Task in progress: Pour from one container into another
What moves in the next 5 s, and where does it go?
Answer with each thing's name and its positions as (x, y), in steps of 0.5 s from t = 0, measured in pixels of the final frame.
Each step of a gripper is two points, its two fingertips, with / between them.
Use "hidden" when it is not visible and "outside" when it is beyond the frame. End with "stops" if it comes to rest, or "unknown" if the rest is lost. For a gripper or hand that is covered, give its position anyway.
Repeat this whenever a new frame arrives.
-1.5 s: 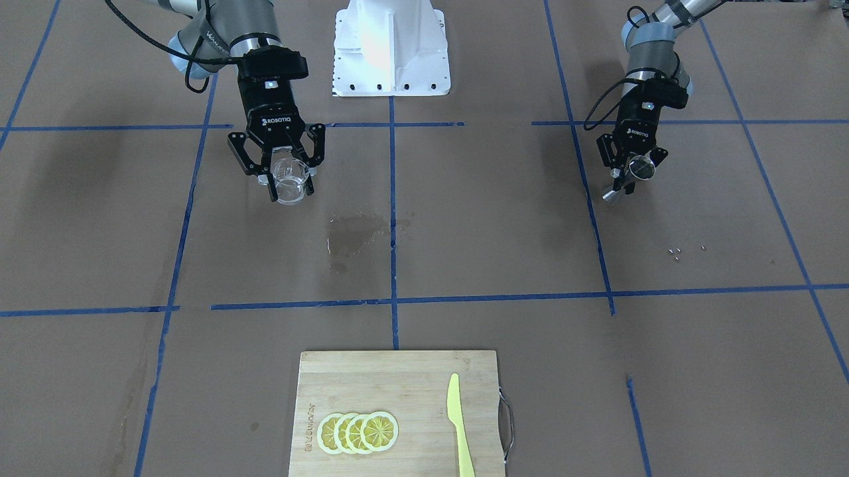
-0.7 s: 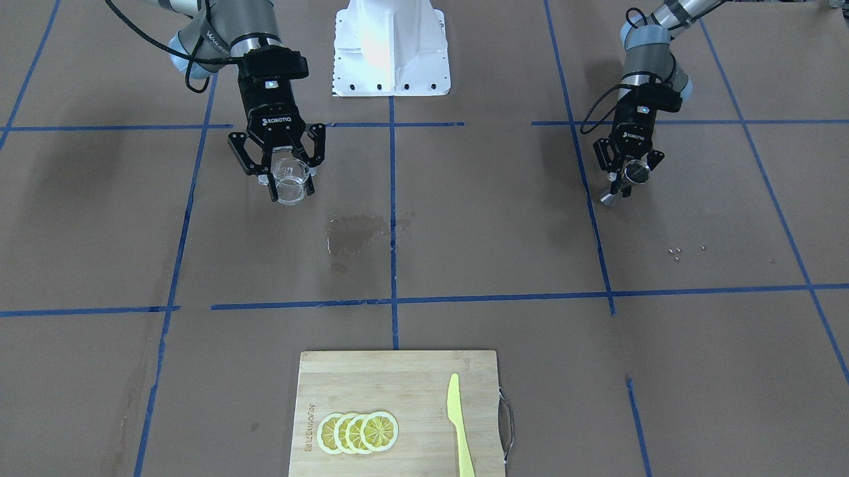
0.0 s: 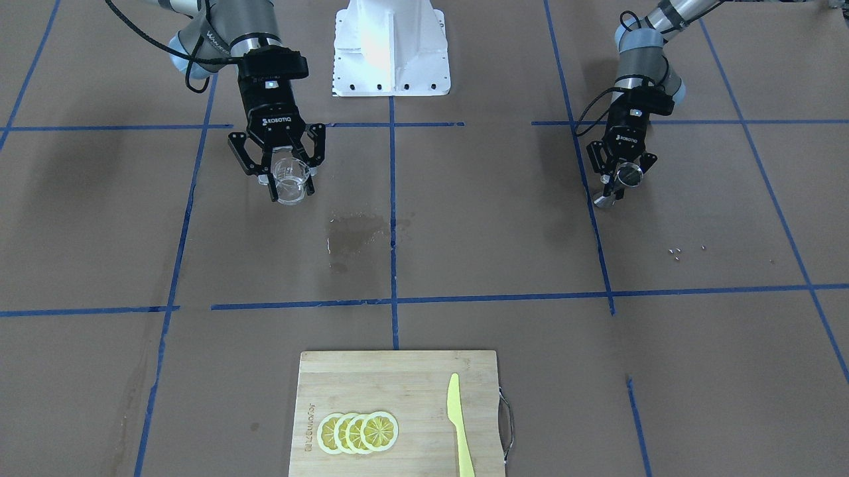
robot's left gripper: (618, 200)/(608, 197) (617, 200)/(607, 197) (616, 200)/(607, 197) (616, 199)/(607, 197) (616, 200)/(606, 197) (615, 200)/(605, 198) (617, 201)/(603, 197) (623, 200)/(597, 194) (632, 193)/(590, 181) (644, 181)/(600, 168) (653, 170)/(609, 154)

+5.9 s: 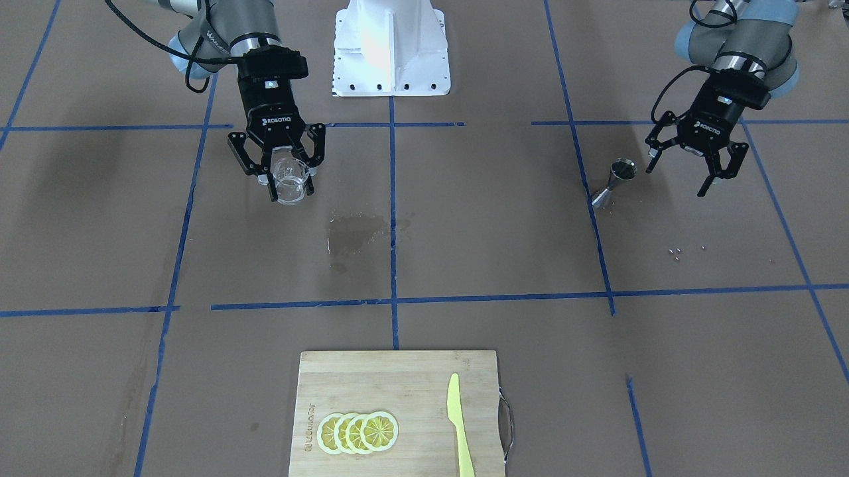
clear glass cup: (288, 178) (287, 177) (287, 176) (286, 175) (285, 175) (283, 175) (245, 178) (220, 183) (208, 189) (197, 195) (189, 199)
robot's left gripper: (697, 195)/(649, 174) (761, 214)/(708, 193) outside/(800, 219) outside outside outside stops
robot's right gripper: (308, 196)/(277, 201) (307, 196)/(276, 201) (308, 193)/(276, 199) (307, 193)/(275, 199) (307, 194)/(275, 200) (306, 193)/(274, 199) (268, 195)/(236, 201) (215, 205)/(183, 209) (204, 213)/(175, 216) stops

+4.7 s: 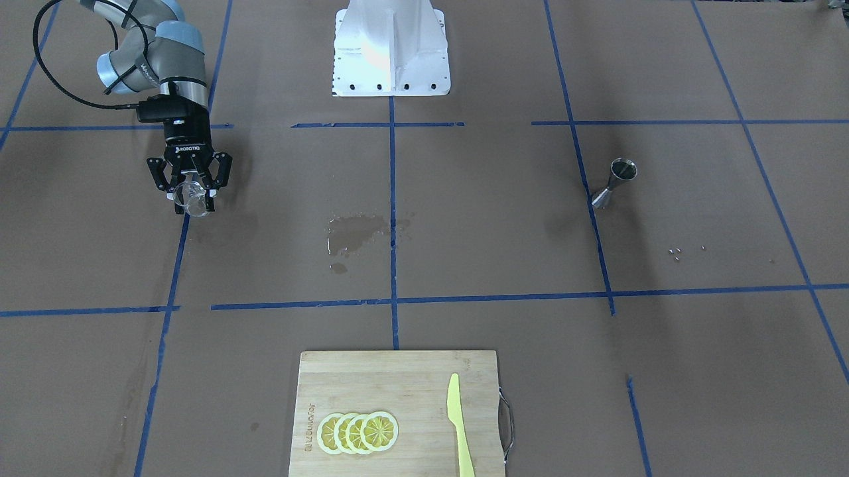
clear glass cup: (192, 197) (188, 200) (182, 202) (176, 204) stops
robot's right gripper: (209, 214)/(182, 216) (203, 217)/(177, 218) (198, 220)/(172, 221) (194, 221)/(167, 223) (205, 216)/(160, 219) (208, 215)/(160, 218) (205, 216)/(157, 218) (187, 224)/(137, 225) (173, 241)/(119, 243) (122, 260)/(61, 265) (29, 250)/outside

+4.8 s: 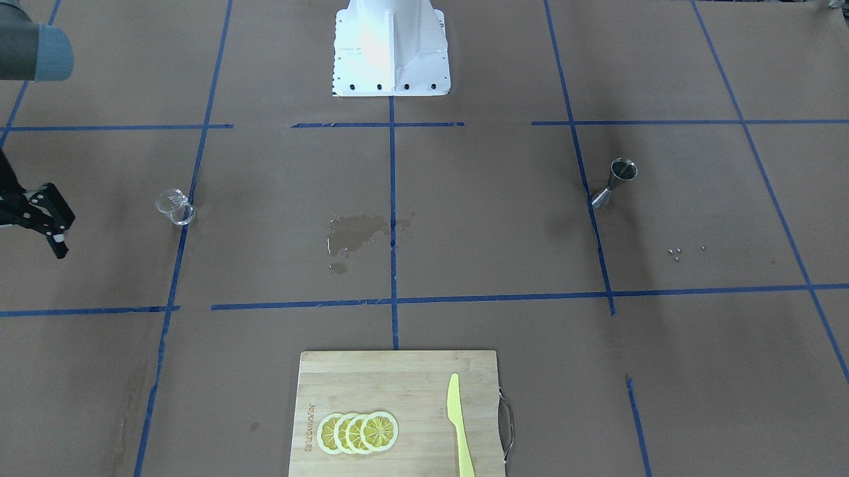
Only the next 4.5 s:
robot's right gripper: (64, 257)/outside outside outside outside outside outside stops

